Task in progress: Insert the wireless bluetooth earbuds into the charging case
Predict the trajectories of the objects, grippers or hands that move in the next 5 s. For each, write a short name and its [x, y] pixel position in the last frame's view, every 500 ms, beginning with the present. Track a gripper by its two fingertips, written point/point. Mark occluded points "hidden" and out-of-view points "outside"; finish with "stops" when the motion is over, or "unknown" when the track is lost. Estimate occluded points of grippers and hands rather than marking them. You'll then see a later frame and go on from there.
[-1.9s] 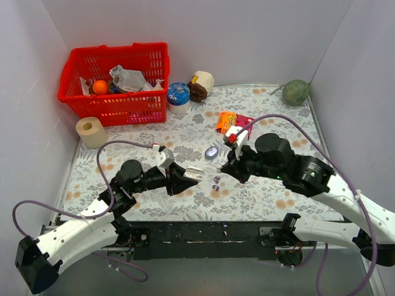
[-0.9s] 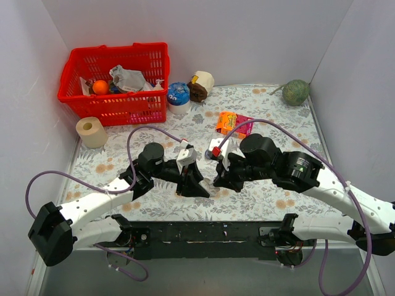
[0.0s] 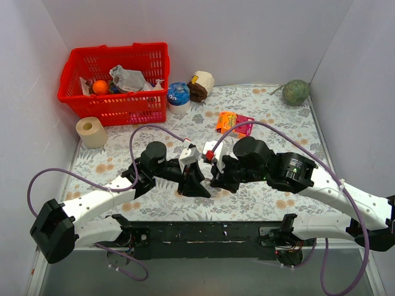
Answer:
white earbud charging case: [209, 187] [209, 187] [208, 185] [208, 184] [208, 182] [208, 181] [207, 179] [207, 175] [206, 172] [204, 173] [203, 175]
robot's left gripper: [212, 190]/[211, 195] [212, 189]/[211, 194] [211, 187]/[210, 192] [212, 182]/[211, 187] [210, 182]/[210, 188] [210, 179]/[210, 185] [210, 180]/[210, 186] [211, 179]/[211, 184] [209, 173]/[210, 179] [208, 176]/[209, 182] [207, 177]/[208, 183]
robot's right gripper: [210, 184]/[210, 184] [210, 185]/[210, 185] [208, 182]/[208, 182] [204, 183]/[208, 175] [225, 159]/[225, 159] [210, 170]/[210, 170] [209, 172]/[209, 172] [212, 171]/[216, 167] [207, 179]/[217, 167] [208, 175]/[219, 164] [209, 172]/[220, 162]

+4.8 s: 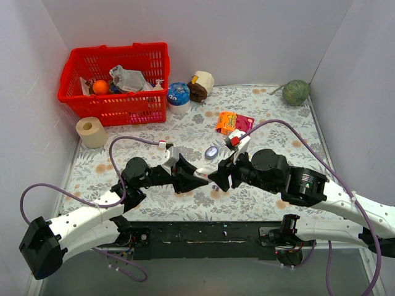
robot's right gripper: [209, 174]/[219, 164] [210, 171]/[219, 162] [199, 174]/[200, 170] [200, 182]/[200, 182] [199, 183]/[199, 183] [198, 182]/[199, 181] [194, 182]/[195, 178] [193, 180]/[193, 179] [194, 177]/[194, 177] [196, 174]/[196, 174] [197, 173]/[197, 173]

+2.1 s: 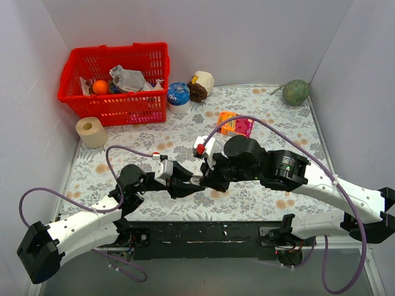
robot's right gripper: [199, 183]/[200, 182] [198, 182]/[198, 180] [193, 180]/[194, 179] [193, 179]/[193, 179] [195, 176]/[195, 176] [196, 173]/[196, 173] [197, 174]/[198, 172] [198, 173]/[201, 169] [199, 175]/[202, 170] [197, 176]/[199, 172] [198, 173]/[198, 173]

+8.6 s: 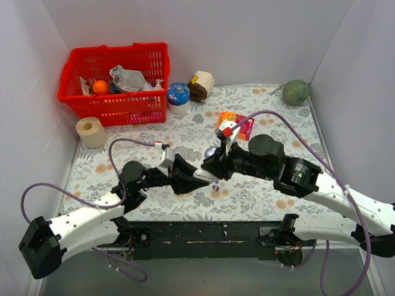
robot's left gripper: [208, 175]/[209, 181] [207, 171]/[208, 177] [206, 172]/[207, 178] [205, 176]/[206, 183] [201, 179]/[202, 186] [204, 178]/[205, 185] [206, 178]/[206, 184] [206, 178]/[206, 185] [206, 178]/[206, 185] [207, 176]/[207, 183] [208, 175]/[208, 182]
robot's right gripper: [201, 166]/[203, 162] [202, 171]/[210, 158] [201, 173]/[209, 161] [202, 170]/[211, 158] [209, 166]/[212, 158] [208, 187]/[210, 180] [208, 183]/[209, 177] [205, 180]/[207, 174] [206, 177]/[206, 177] [208, 175]/[208, 175] [210, 173]/[210, 173]

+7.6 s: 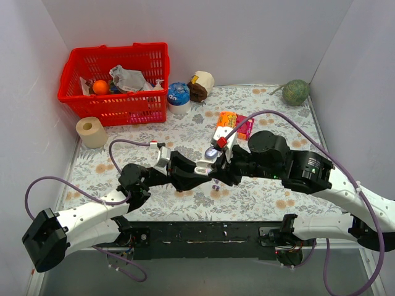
white earbud charging case: [204, 168] [205, 172] [206, 176] [206, 178] [206, 176] [206, 174] [206, 176] stops
robot's right gripper: [209, 173]/[212, 166] [222, 157]/[226, 151] [212, 159]/[218, 151] [206, 168]/[208, 162] [209, 170]/[215, 158] [203, 176]/[212, 158] [206, 171]/[217, 154] [208, 171]/[217, 155] [200, 175]/[202, 168] [201, 177]/[202, 172] [203, 175]/[205, 171]

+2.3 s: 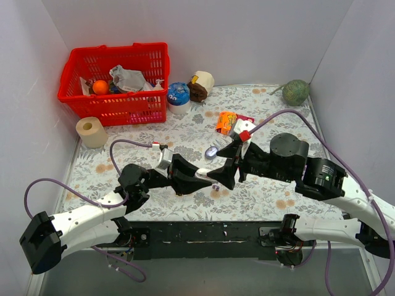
robot's right gripper: [207, 173]/[216, 154] [205, 173]/[215, 156] [207, 170]/[217, 154] [208, 167]/[211, 159] [200, 178]/[202, 174] [201, 175]/[203, 171] [204, 175]/[206, 171] [205, 174]/[205, 174] [202, 176]/[203, 173] [203, 175]/[203, 175] [204, 171]/[204, 171]

